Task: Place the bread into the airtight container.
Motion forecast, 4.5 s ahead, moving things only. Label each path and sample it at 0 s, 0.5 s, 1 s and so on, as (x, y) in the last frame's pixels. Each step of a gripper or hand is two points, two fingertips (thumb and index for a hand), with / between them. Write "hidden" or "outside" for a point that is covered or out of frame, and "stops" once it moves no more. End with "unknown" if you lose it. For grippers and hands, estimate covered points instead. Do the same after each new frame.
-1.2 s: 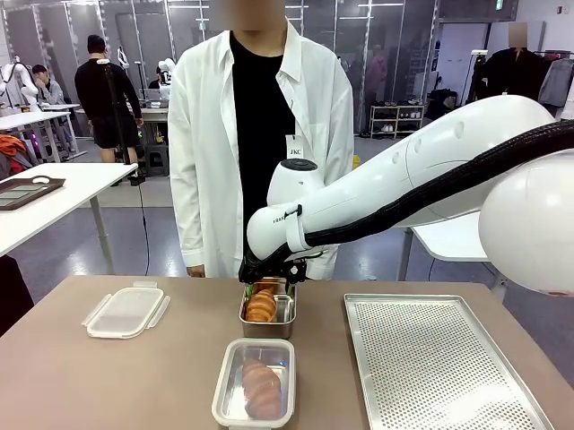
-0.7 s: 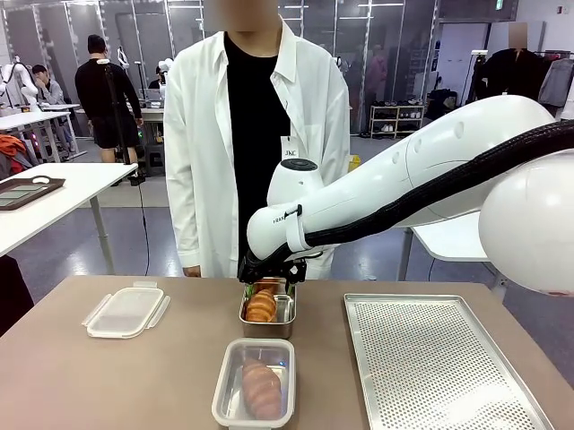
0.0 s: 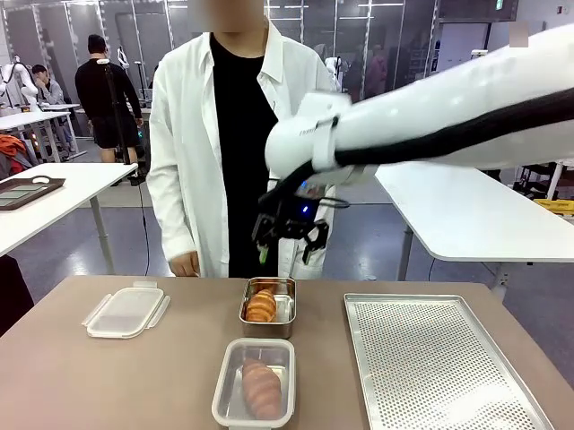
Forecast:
translucent plastic lid with latches: (126, 311) (144, 297) (201, 245) (242, 278) (267, 298) stops
human hand on the left: (197, 271)/(191, 279) (181, 271)/(164, 275) (215, 213)/(207, 218) (234, 262)/(219, 269) (246, 294)/(229, 302) (248, 297)/(235, 310) (250, 301)/(240, 318) (276, 314)/(273, 331) (229, 257)/(227, 272) (197, 271)/(192, 278)
human hand on the right: outside (237, 261)/(236, 273) (224, 240)/(217, 250) (267, 276)/(271, 291) (292, 297)/(304, 314) (291, 294)/(302, 309) (290, 290)/(301, 305) (272, 276)/(269, 286) (353, 236)/(366, 257) outside
robot's right gripper: (304, 263)/(265, 260) (389, 222)/(347, 208) (563, 175)/(516, 152) outside/(568, 155) stops

